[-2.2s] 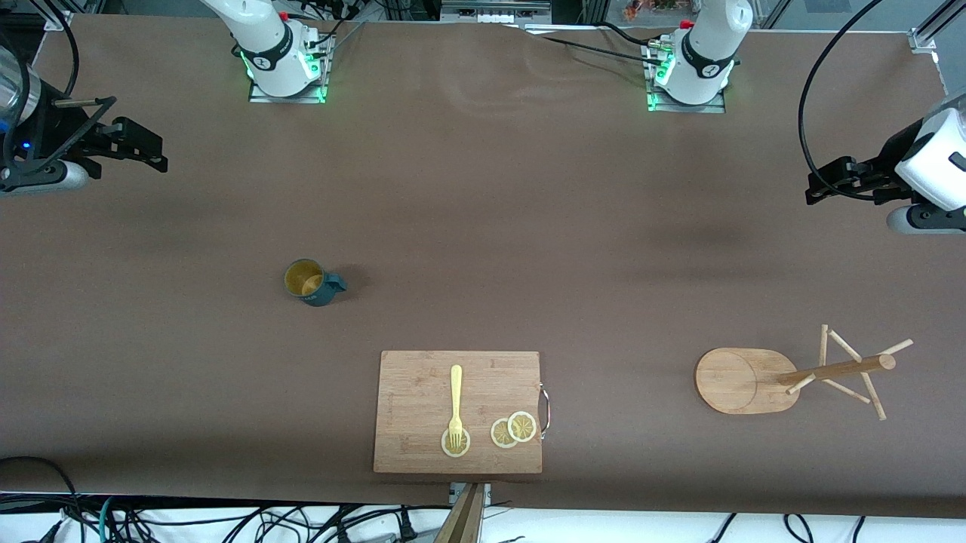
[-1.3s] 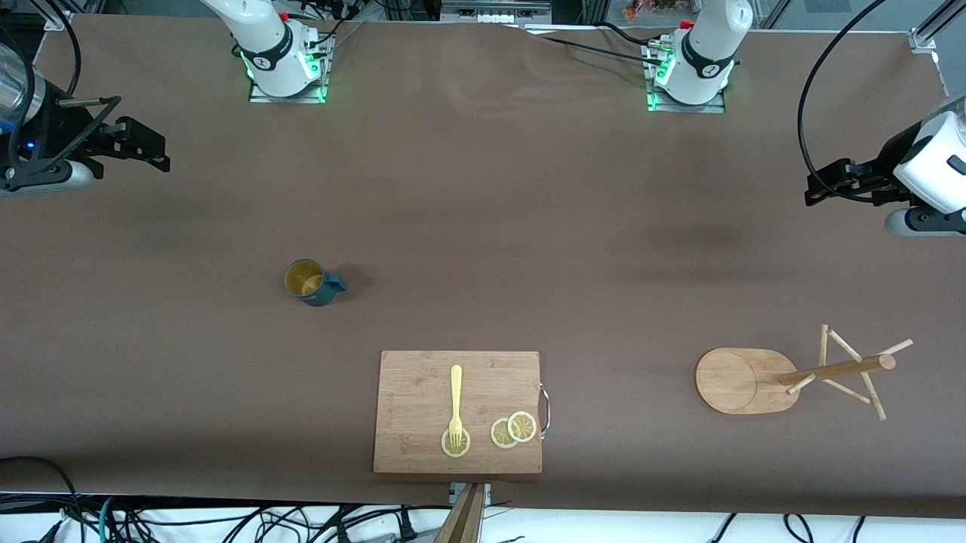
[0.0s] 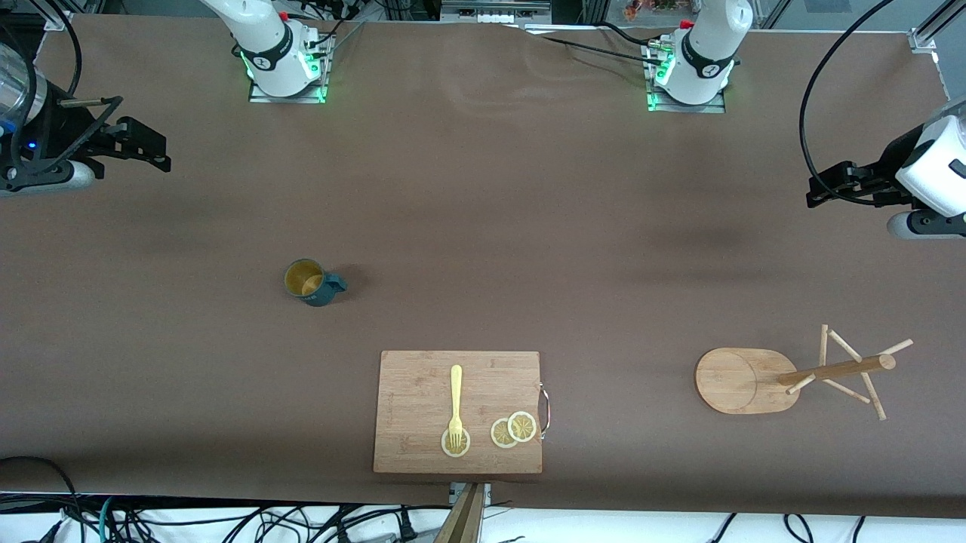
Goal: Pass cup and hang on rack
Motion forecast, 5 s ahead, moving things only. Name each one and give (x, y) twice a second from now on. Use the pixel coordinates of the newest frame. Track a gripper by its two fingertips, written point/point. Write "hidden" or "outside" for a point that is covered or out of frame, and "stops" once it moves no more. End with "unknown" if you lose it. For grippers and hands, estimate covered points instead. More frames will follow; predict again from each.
teal mug with yellow interior: (312, 282) (312, 282) (312, 282) (312, 282) (312, 282) (312, 282) (312, 282) (321, 281) (351, 278) (440, 267) (525, 235)
robot's left gripper: (810, 201)/(871, 200) (810, 201)/(871, 200) (809, 202)/(869, 202) (809, 203)/(870, 202) (809, 204)/(869, 203) (806, 207)/(865, 206) (804, 212)/(863, 212) (801, 215)/(860, 215) (779, 211)/(837, 213) (763, 205)/(817, 222) (763, 206)/(803, 243)
robot's right gripper: (106, 172)/(166, 166) (106, 172)/(167, 167) (107, 173)/(167, 167) (141, 205)/(196, 199) (214, 249)/(260, 244) (255, 278)/(295, 273) (275, 277)/(297, 274) (290, 281)/(292, 281) (319, 279)/(321, 279) (418, 269)/(420, 269) (506, 230)/(508, 230)

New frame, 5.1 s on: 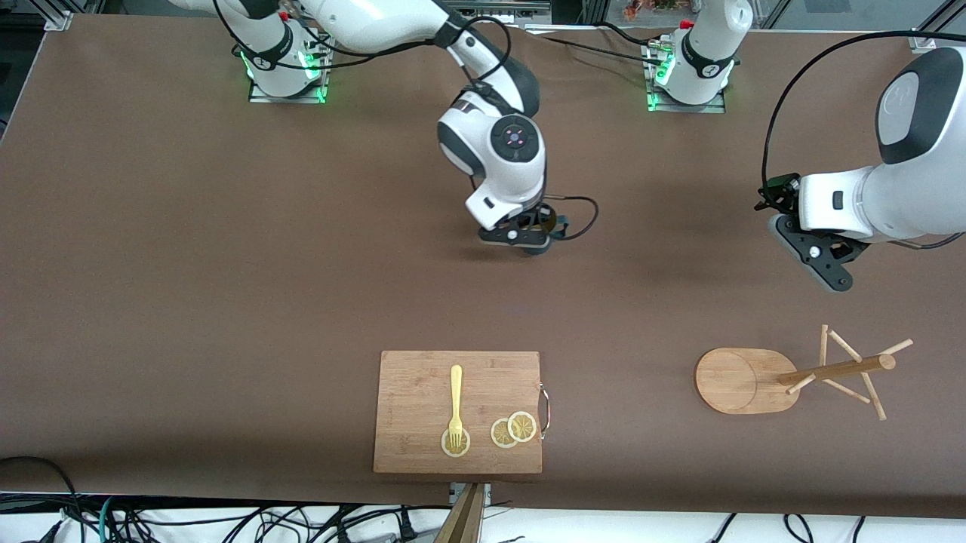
teal mug with yellow interior: (536, 231) (550, 226) (562, 221) (565, 220) (565, 220) (565, 220) (565, 220) (565, 220) (565, 220) (566, 222) (575, 232)
robot's left gripper: (760, 206)/(797, 246) (732, 218)/(749, 266) (701, 232)/(708, 278) (676, 232)/(681, 275) (641, 227)/(644, 268) (620, 224)/(623, 263) (608, 217)/(609, 255) (592, 214)/(592, 251) (583, 209)/(583, 245) (579, 209)/(580, 237) (577, 219)/(577, 227)
robot's right gripper: (515, 227)/(516, 227) (543, 210)/(545, 210) (542, 216)/(544, 216) (532, 217)/(551, 220) (500, 216)/(543, 222) (363, 224)/(415, 236) (231, 233)/(287, 241) (123, 205)/(182, 213) (105, 193)/(163, 198) (103, 177)/(161, 179) (103, 179)/(162, 180)

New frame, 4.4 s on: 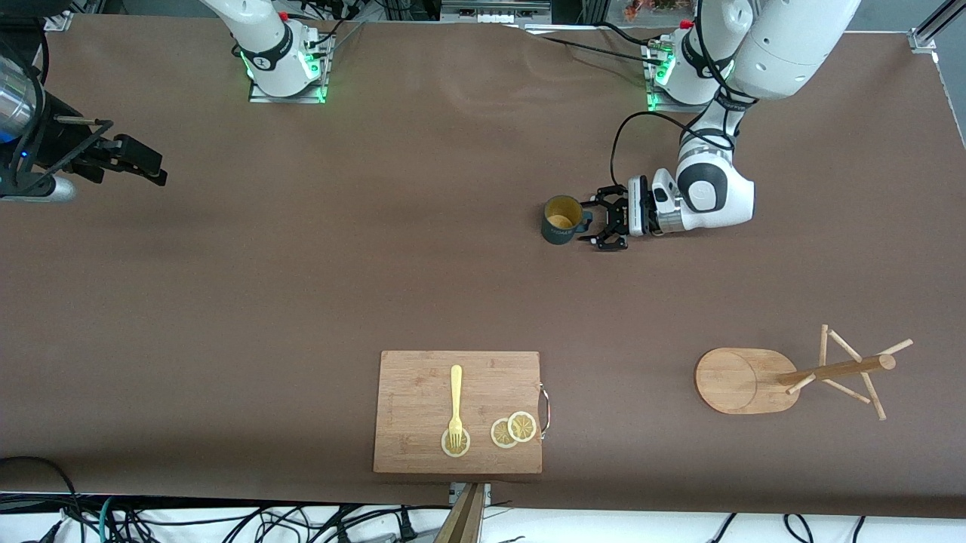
teal mug with yellow interior: (565, 220) (574, 231) (583, 242) (633, 255) (717, 271) (777, 291) (807, 314) (823, 333) stops
robot's left gripper: (581, 207)/(581, 239) (577, 219)/(577, 227) (584, 230)/(586, 239) (634, 227)/(635, 234) (710, 231)/(706, 235) (771, 249)/(764, 253) (795, 273)/(786, 276) (808, 294)/(799, 297) (814, 303)/(804, 306) (814, 303)/(801, 306) (824, 283)/(785, 295)
robot's right gripper: (105, 178)/(162, 181) (102, 179)/(161, 179) (103, 179)/(162, 180) (106, 183)/(165, 182) (120, 184)/(180, 182) stops

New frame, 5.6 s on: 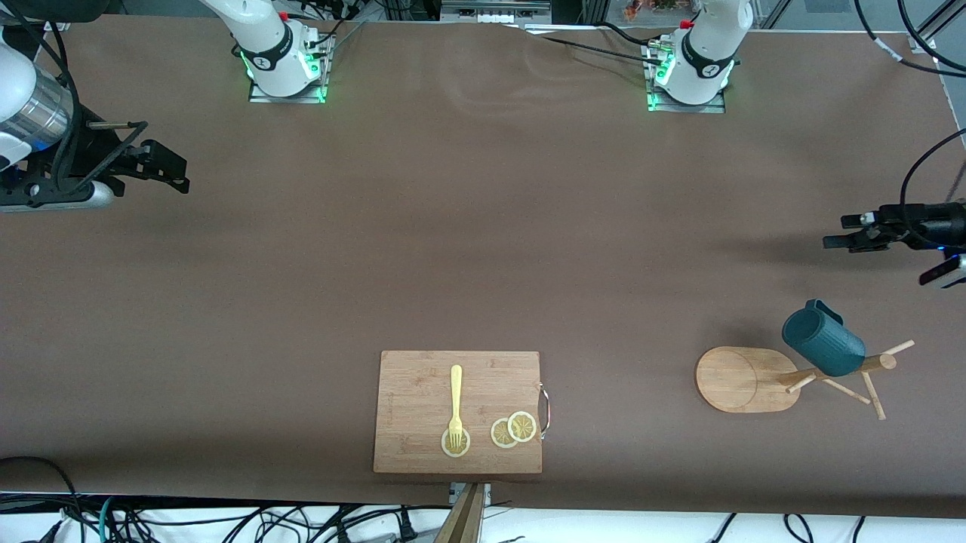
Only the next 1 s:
robot's left gripper: (840, 223)/(824, 240) (841, 214)/(868, 231) (793, 231)/(849, 246)

